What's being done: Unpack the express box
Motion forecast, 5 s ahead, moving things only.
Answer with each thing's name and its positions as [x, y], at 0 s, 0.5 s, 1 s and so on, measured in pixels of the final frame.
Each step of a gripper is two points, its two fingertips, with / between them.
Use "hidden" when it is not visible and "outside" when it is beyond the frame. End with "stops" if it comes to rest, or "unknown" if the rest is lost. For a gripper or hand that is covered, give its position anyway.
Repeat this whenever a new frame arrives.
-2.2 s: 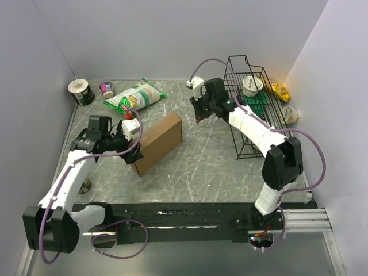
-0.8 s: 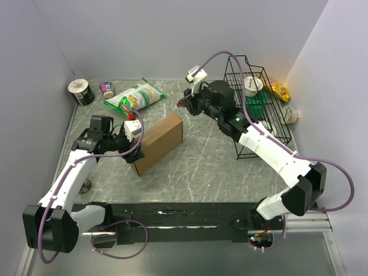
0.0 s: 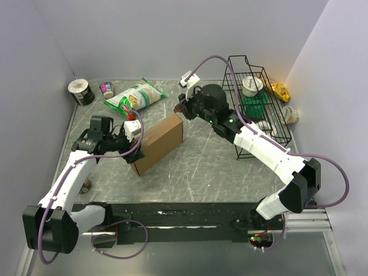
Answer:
brown cardboard box: [157, 144] [157, 144] [157, 144] [157, 144] [159, 146] [160, 146] [161, 145] [163, 142] [165, 131] [168, 127] [168, 134]
red utility knife: [181, 108] [181, 108] [181, 109] [182, 111] [184, 113] [183, 111] [184, 111] [188, 109] [191, 97] hidden hidden
robot's left gripper: [137, 143]/[145, 155] [137, 143]/[145, 155] [137, 143]/[145, 155] [137, 143]/[145, 155] [136, 146]/[144, 157] [137, 148]/[144, 156] [139, 148]/[147, 156] [140, 144]/[148, 152] [141, 134]/[149, 143] [145, 136]/[152, 145] [147, 136]/[154, 145]
robot's right gripper: [178, 105]/[181, 103] [178, 106]/[181, 103] [178, 107]/[181, 105] [180, 111]/[182, 108] [183, 114]/[186, 111] [180, 108]/[183, 106] [183, 110]/[186, 108] [188, 109]/[191, 107] [190, 87]/[194, 86] [181, 86]/[185, 83] [173, 73]/[176, 70]

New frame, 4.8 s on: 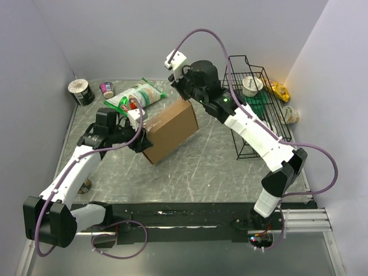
brown cardboard box: [169, 131] [167, 138] [164, 145] [164, 148] [164, 150] [163, 151] [162, 152] [161, 150] [161, 149] [160, 147] [155, 136]
red utility knife: hidden [180, 71] hidden hidden [207, 152] stops
robot's left gripper: [146, 136]/[153, 144] [145, 140]/[152, 149] [141, 145]/[148, 156] [142, 148]/[148, 159] [141, 146]/[147, 159] [141, 145]/[146, 159] [141, 145]/[145, 159] [141, 145]/[145, 159] [144, 145]/[148, 157] [146, 140]/[152, 154] [148, 120]/[149, 128]
robot's right gripper: [175, 84]/[178, 81] [179, 65]/[183, 62] [202, 132]/[203, 128] [201, 154]/[203, 139] [194, 136]/[199, 114] [181, 139]/[180, 119] [180, 148]/[175, 130] [179, 146]/[176, 133] [178, 145]/[177, 131] [178, 141]/[177, 127] [174, 130]/[175, 116]

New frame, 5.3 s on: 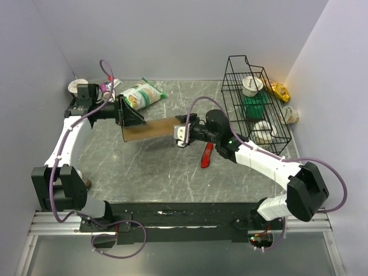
brown cardboard box: [152, 129] [154, 138] [155, 148] [156, 157] [155, 157] [155, 154] [156, 152] [156, 150] [156, 145] stops
robot's left gripper: [143, 118]/[146, 122] [139, 109]/[143, 110] [148, 119]/[151, 122] [153, 142]/[157, 149] [157, 148]/[161, 155] [159, 142]/[165, 151] [161, 142]/[167, 150] [161, 141]/[167, 148] [157, 135]/[160, 136] stops
robot's right gripper: [174, 131]/[175, 117] [174, 136]/[174, 123] [174, 141]/[173, 128] [176, 155]/[174, 143] [177, 156]/[175, 145] [177, 151]/[175, 141] [178, 152]/[176, 136] [178, 151]/[176, 137] [173, 139]/[173, 128] [175, 124]/[178, 109] [169, 132]/[166, 116]

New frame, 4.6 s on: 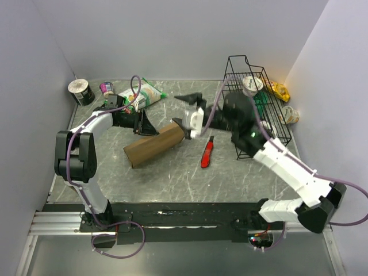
brown cardboard box: [155, 144] [155, 144] [156, 144] [157, 145] [158, 142] [160, 140] [160, 141] [161, 140] [166, 133] [173, 140] [175, 142]
white item in clear plastic wrap: hidden hidden hidden [162, 148] [156, 141] [154, 128] [154, 128] [154, 128] [161, 122] [168, 130] [171, 132]
robot's left gripper: [156, 135]/[159, 135] [157, 136]/[160, 136] [157, 136]/[160, 136] [156, 134]/[159, 133] [142, 122]/[145, 120] [116, 114]/[126, 114] [114, 97]/[128, 104] [145, 115]/[156, 125] [145, 117]/[157, 126] [154, 125]/[165, 134] [162, 130]/[167, 135]
robot's right gripper: [172, 118]/[174, 98] [170, 139]/[166, 124] [165, 148]/[161, 134] [170, 148]/[170, 148] [183, 157]/[183, 157] [195, 156]/[194, 152] [202, 157]/[203, 145] [199, 156]/[200, 143] [203, 146]/[203, 146] [210, 148]/[210, 148] [212, 152]/[212, 152]

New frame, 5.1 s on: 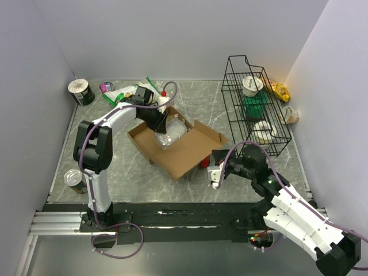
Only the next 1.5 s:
white item in clear plastic wrap: [171, 132] [157, 129] [119, 142] [99, 150]
robot's left gripper: [164, 130]/[166, 133] [143, 115]/[143, 115] [99, 129]/[102, 129] [82, 116]/[99, 114]
robot's right gripper: [212, 152]/[212, 152] [213, 149]/[213, 149] [214, 150]/[216, 136] [215, 101]/[231, 81]

